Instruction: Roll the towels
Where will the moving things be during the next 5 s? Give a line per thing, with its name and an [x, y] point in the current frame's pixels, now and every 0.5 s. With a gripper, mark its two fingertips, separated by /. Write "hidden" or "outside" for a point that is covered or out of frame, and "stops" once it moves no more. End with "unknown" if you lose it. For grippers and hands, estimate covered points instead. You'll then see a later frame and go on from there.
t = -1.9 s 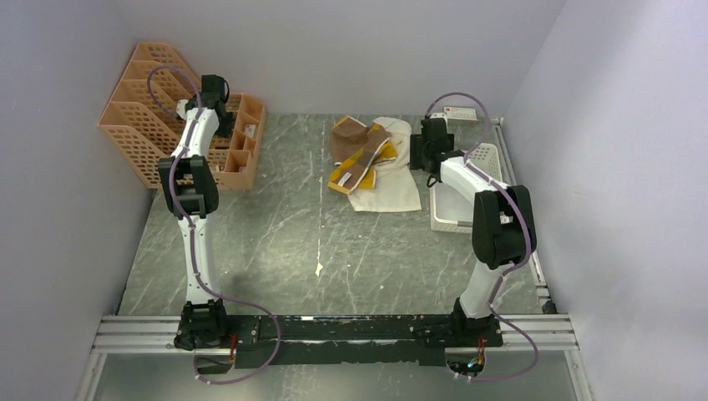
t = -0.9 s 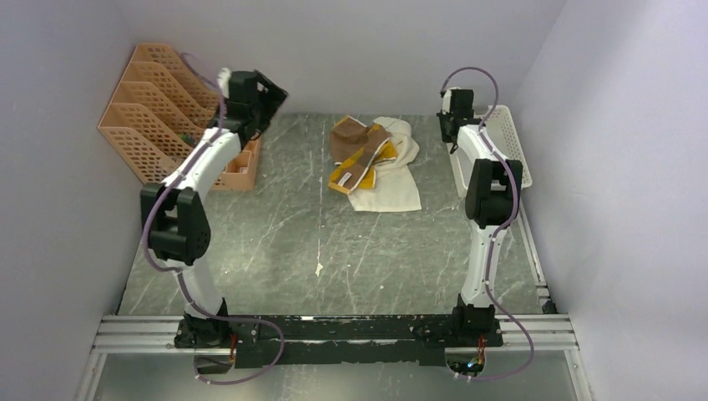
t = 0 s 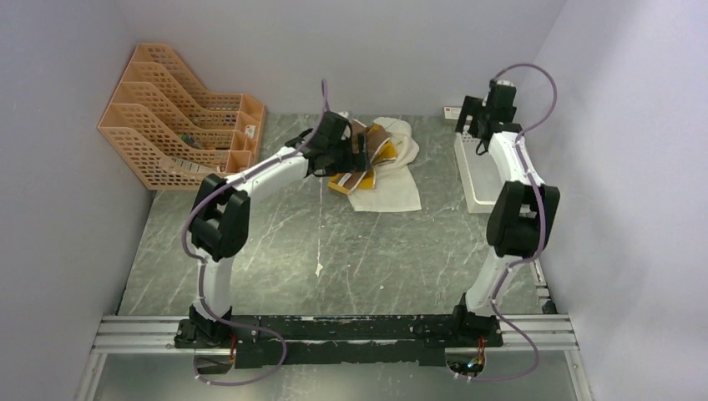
yellow and brown bear towel: [361, 154] [361, 153] [356, 152] [352, 151] [349, 149] [347, 147] [347, 147] [345, 147] [339, 149] [292, 180] [284, 183]
white towel: [387, 168] [386, 168] [380, 170] [377, 167] [412, 116] [426, 115] [418, 141] stops
robot's left gripper: [346, 170]/[371, 168] [340, 193]/[365, 196] [295, 187]/[313, 185] [293, 175]/[312, 172] [284, 169]/[303, 164] [286, 171]/[306, 167] [303, 166]/[324, 162] [318, 167]/[325, 165] [307, 138]/[307, 138] [247, 137]/[247, 137] [232, 154]/[232, 154]
robot's right gripper: [460, 126]/[489, 133] [398, 132]/[426, 136] [392, 135]/[409, 137] [392, 144]/[393, 144] [440, 38]/[441, 38] [422, 71]/[424, 71] [402, 130]/[424, 134] [391, 138]/[416, 139] [373, 146]/[399, 141] [334, 137]/[357, 128] [309, 143]/[331, 132]

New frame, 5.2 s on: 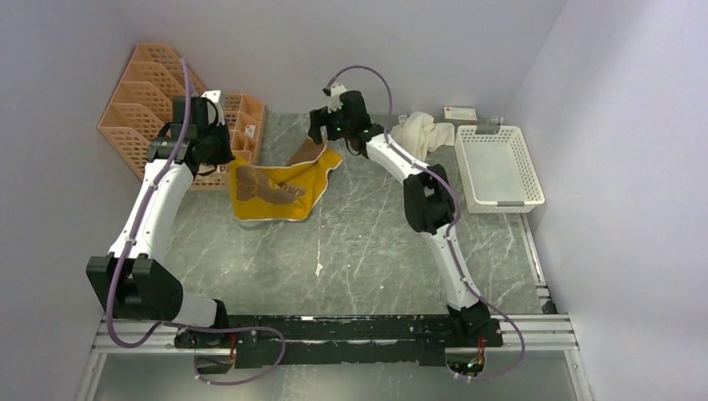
yellow and brown bear towel: [282, 184] [282, 184] [280, 182] [309, 97] [330, 188] [388, 255] [385, 240] stops
robot's left gripper: [230, 155]/[230, 155] [230, 156]/[230, 156] [227, 150]/[227, 150] [224, 100]/[224, 100] [211, 166]/[213, 167] [239, 192]/[240, 193] [312, 212]/[329, 228] [333, 257]/[349, 278] [327, 252]/[345, 270] [323, 274]/[336, 286] [315, 265]/[315, 265]
robot's right gripper: [309, 134]/[331, 126] [315, 145]/[327, 143] [330, 145]/[331, 145] [407, 54]/[408, 53] [442, 150]/[443, 150] [426, 185]/[428, 185] [416, 153]/[417, 154] [423, 164]/[424, 165] stops

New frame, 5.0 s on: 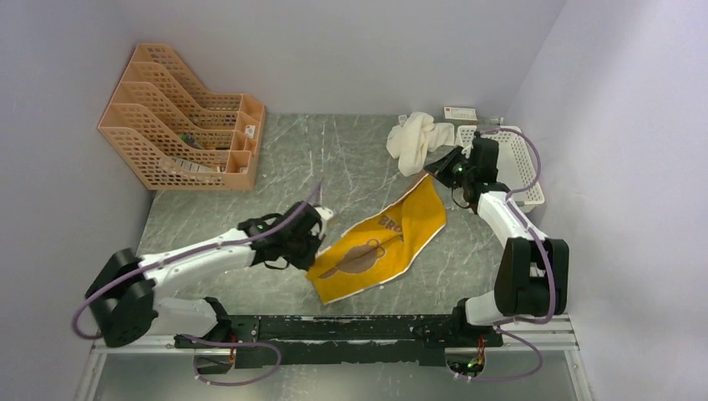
yellow and brown bear towel: [381, 243] [353, 222] [355, 204] [353, 220] [347, 185] [349, 183] [350, 183] [350, 186] [350, 198] [352, 201] [352, 204]
robot's left gripper: [313, 261]/[313, 261] [282, 212]/[282, 212] [242, 194]/[242, 194] [264, 187]/[264, 187] [279, 116]/[296, 128] [274, 157]/[299, 163] [277, 202]/[299, 198] [275, 209]/[295, 201] [267, 241]/[285, 228] [274, 192]/[295, 184] [279, 213]/[299, 205]
robot's right gripper: [427, 168]/[428, 168] [435, 164]/[436, 165] [460, 168]/[461, 168] [440, 180]/[441, 181] [413, 121]/[426, 136] [386, 165]/[408, 171] [382, 209]/[402, 217] [394, 206]/[411, 219] [401, 230]/[420, 244] [409, 198]/[431, 211] [408, 222]/[431, 235]

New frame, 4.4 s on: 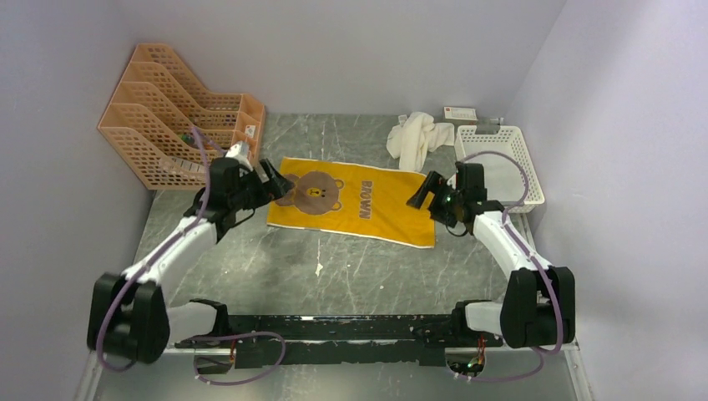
yellow and brown bear towel: [352, 200] [352, 203] [352, 206] [348, 214] stops
robot's left gripper: [271, 194]/[292, 185] [279, 208]/[300, 200] [273, 235]/[293, 226] [264, 247]/[285, 236] [244, 152]/[266, 149] [256, 172]/[272, 172] [266, 184]/[280, 185] [263, 177]/[278, 178] [267, 177]/[280, 178] [273, 177]/[280, 177] [272, 180]/[281, 180]
robot's right gripper: [409, 203]/[431, 216] [409, 221]/[431, 235] [408, 224]/[430, 236] [408, 233]/[430, 247] [419, 172]/[441, 185] [420, 176]/[436, 184] [419, 183]/[431, 186] [421, 186]/[427, 187] [425, 180]/[426, 180] [424, 171]/[425, 171] [423, 171]/[424, 171]

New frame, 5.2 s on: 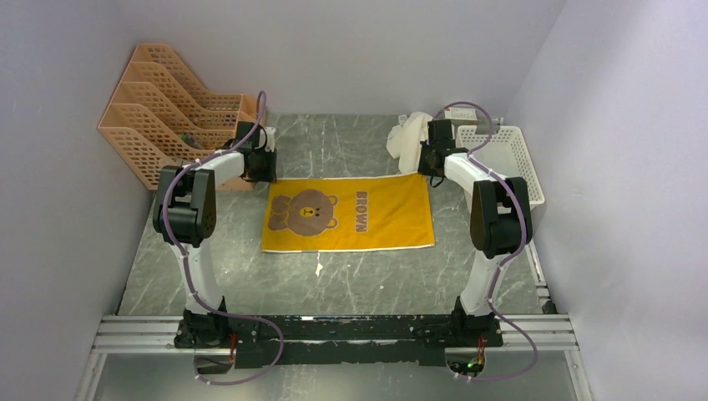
yellow and brown bear towel: [348, 214] [353, 198] [357, 182] [357, 196] [359, 187] [359, 183] [358, 190] stops
robot's left gripper: [273, 180]/[277, 180] [278, 169]/[278, 169] [279, 148]/[279, 148] [276, 179]/[276, 179] [278, 162]/[278, 162] [280, 141]/[280, 141] [279, 177]/[279, 177] [283, 189]/[283, 189] [284, 192]/[284, 192] [273, 192]/[291, 192] [258, 173]/[283, 170]
robot's right gripper: [424, 171]/[425, 171] [428, 164]/[429, 164] [437, 147]/[438, 147] [439, 188]/[440, 188] [443, 158]/[444, 159] [429, 135]/[430, 134] [425, 175]/[426, 174] [440, 176]/[441, 176] [444, 172]/[446, 171] [434, 177]/[466, 172] [444, 137]/[475, 144]

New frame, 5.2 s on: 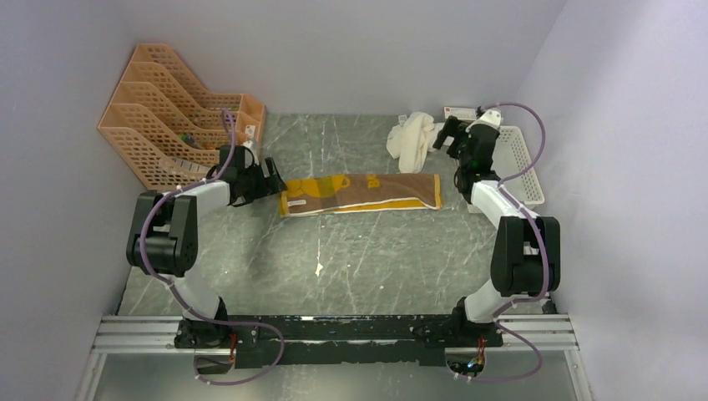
robot's left gripper: [266, 193]/[286, 187] [280, 198]/[293, 192] [281, 199]/[293, 194] [282, 197]/[292, 192] [287, 196]/[288, 195] [283, 187]/[283, 187] [275, 193]/[283, 190] [275, 199]/[286, 194] [270, 209]/[282, 203] [277, 205]/[287, 199] [282, 202]/[291, 198]
robot's right gripper: [440, 132]/[469, 142] [434, 178]/[448, 184] [431, 188]/[439, 192] [432, 188]/[436, 190] [433, 189]/[434, 189] [438, 186]/[439, 186] [435, 184]/[442, 187] [433, 194]/[439, 196] [433, 195]/[440, 199] stops

